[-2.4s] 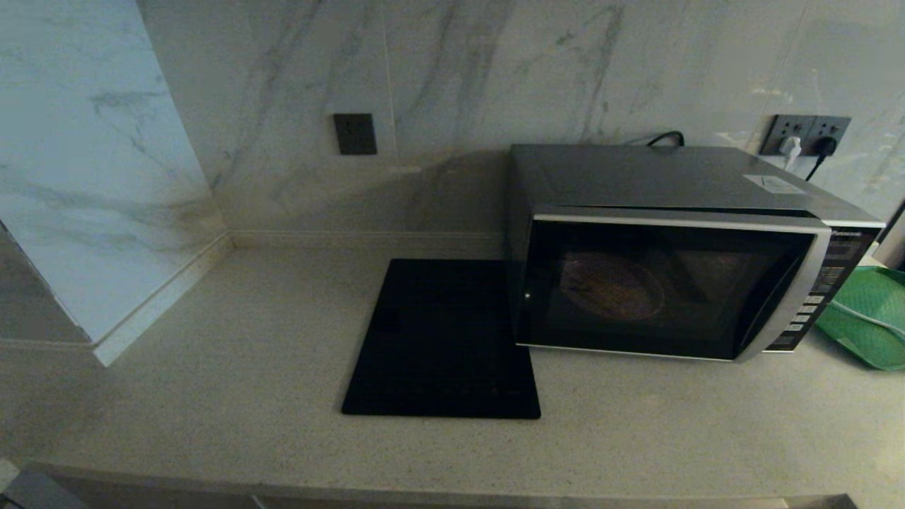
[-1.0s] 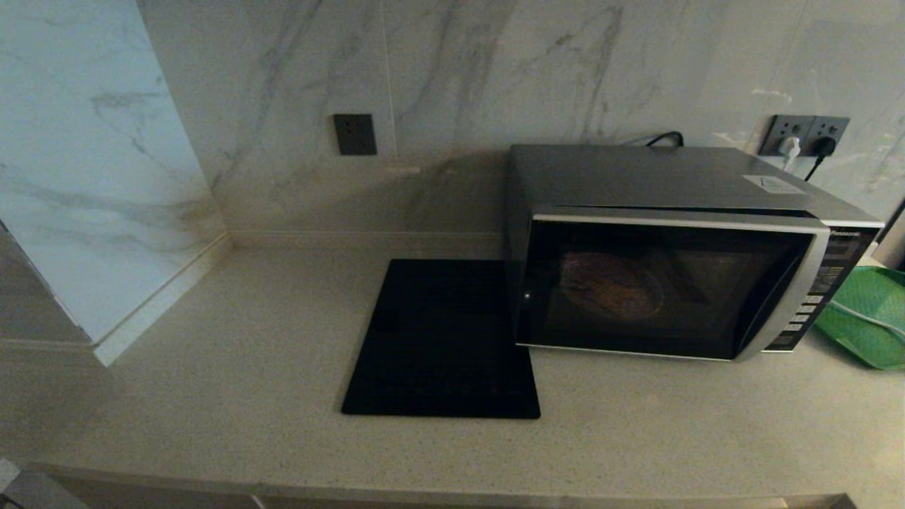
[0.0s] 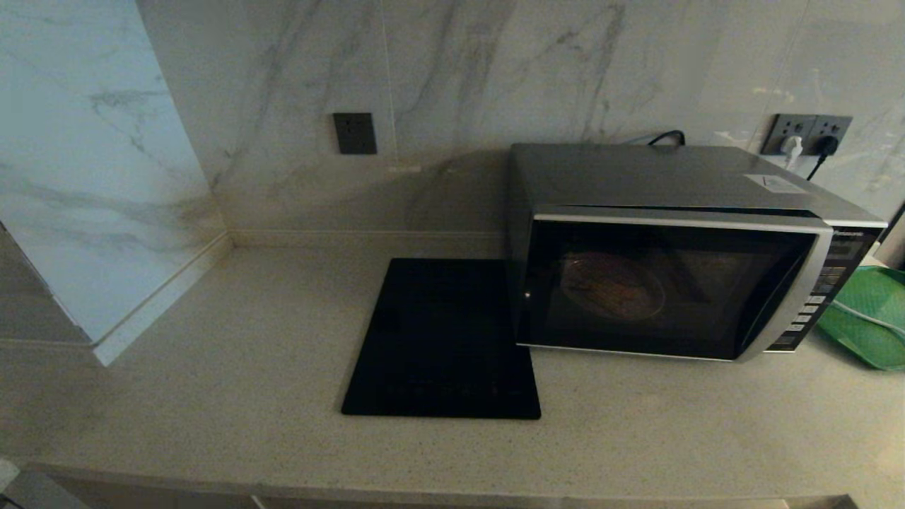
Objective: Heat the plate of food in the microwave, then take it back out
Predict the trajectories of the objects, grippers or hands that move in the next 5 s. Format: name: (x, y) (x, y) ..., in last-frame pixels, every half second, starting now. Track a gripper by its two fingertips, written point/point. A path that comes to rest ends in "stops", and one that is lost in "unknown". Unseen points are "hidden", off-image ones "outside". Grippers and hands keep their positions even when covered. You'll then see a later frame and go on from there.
robot's right gripper: outside outside (845, 303)/outside (859, 331)/outside (850, 313)/outside (771, 263)/(872, 288) (750, 281)/(838, 314) (730, 298)/(810, 329) (730, 299)/(804, 328) (745, 297)/(818, 326) (764, 308)/(801, 323)

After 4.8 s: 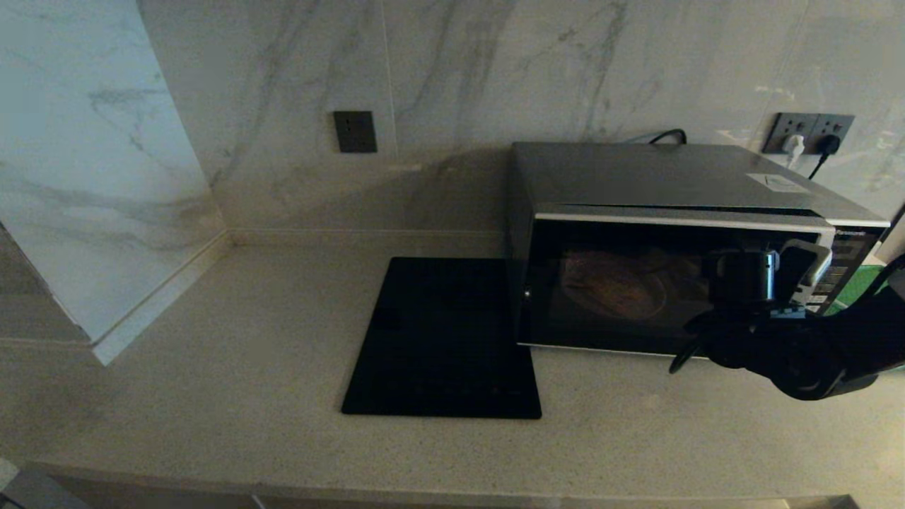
microwave door: (662, 286) (674, 292) (684, 299) (684, 314) stops
robot's right gripper: (756, 301)/(806, 322) (785, 315)/(797, 320) (799, 325)/(816, 332) (787, 362)/(812, 369) (828, 389)/(831, 390) (882, 365)/(885, 366) outside outside outside outside outside

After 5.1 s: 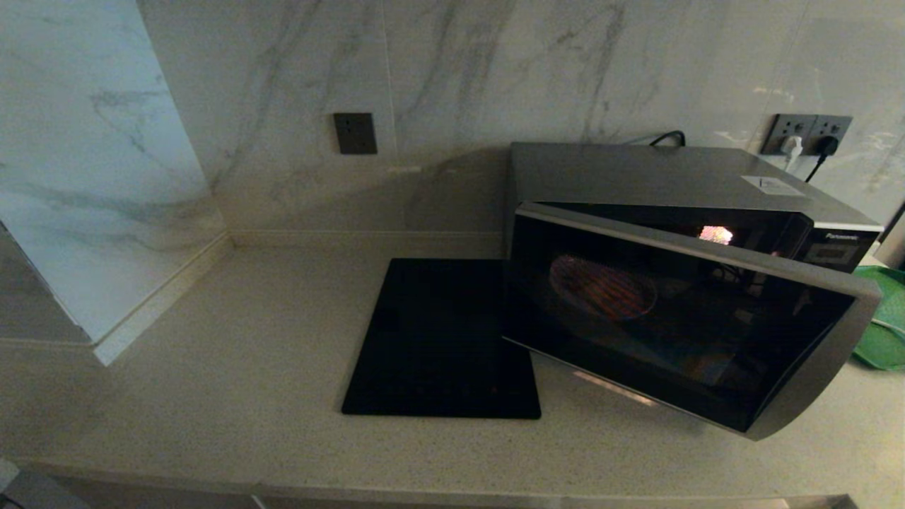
microwave door: (682, 311) (682, 311) (682, 311) (682, 311) (682, 311) (682, 311) (682, 311) (676, 335) (670, 358) (643, 376) (601, 389)
robot's right gripper: outside outside outside (869, 208)/(871, 210) (833, 228)/(835, 229) (813, 249)/(815, 250) (802, 270)/(804, 272) (799, 284)/(801, 286) (768, 323)/(770, 324) (770, 374)/(772, 375) (784, 385)/(787, 386)

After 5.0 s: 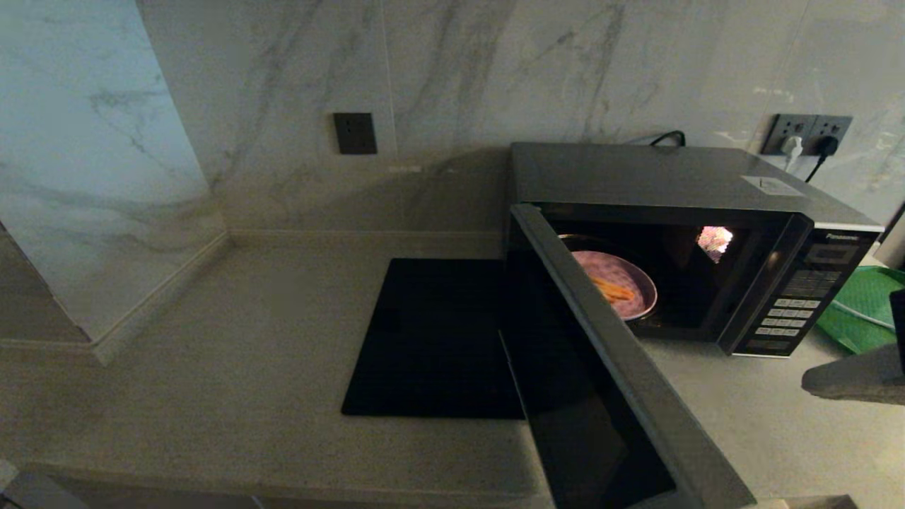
microwave door: (601, 389) (563, 387) (549, 386) (539, 385) stops
robot's right gripper: (784, 385)/(787, 386) (815, 365)/(818, 366) (723, 279)/(724, 280) (687, 312)/(689, 313) (684, 333)/(685, 334) (673, 323)/(695, 345) (645, 305)/(682, 346) (645, 305)/(687, 350) (635, 338)/(686, 382) (631, 320)/(679, 367) (612, 290)/(646, 340)

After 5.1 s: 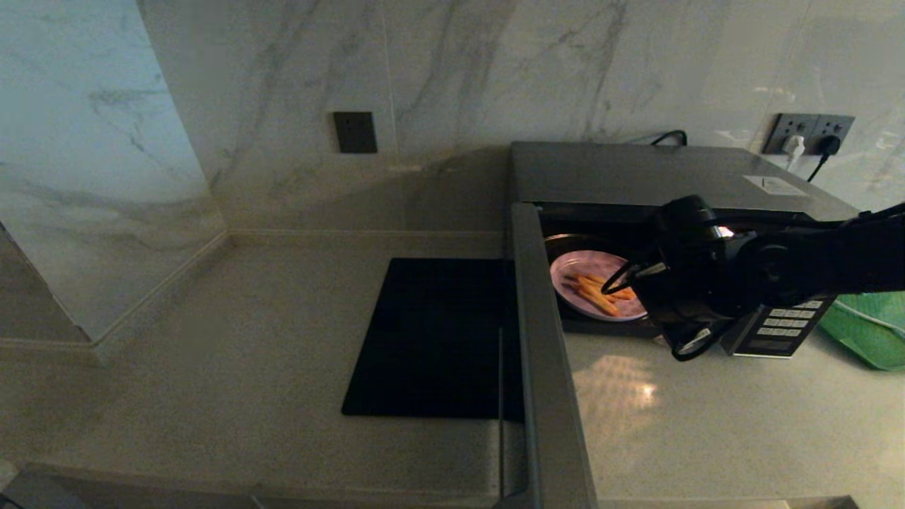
robot's right gripper: (615, 291)/(648, 341) (630, 303)/(665, 351) (619, 309)/(655, 357) (617, 315)/(654, 362) (616, 314)/(652, 360) (617, 311)/(654, 358) (615, 307)/(651, 353) (611, 311)/(646, 357) (609, 315)/(643, 361) stops

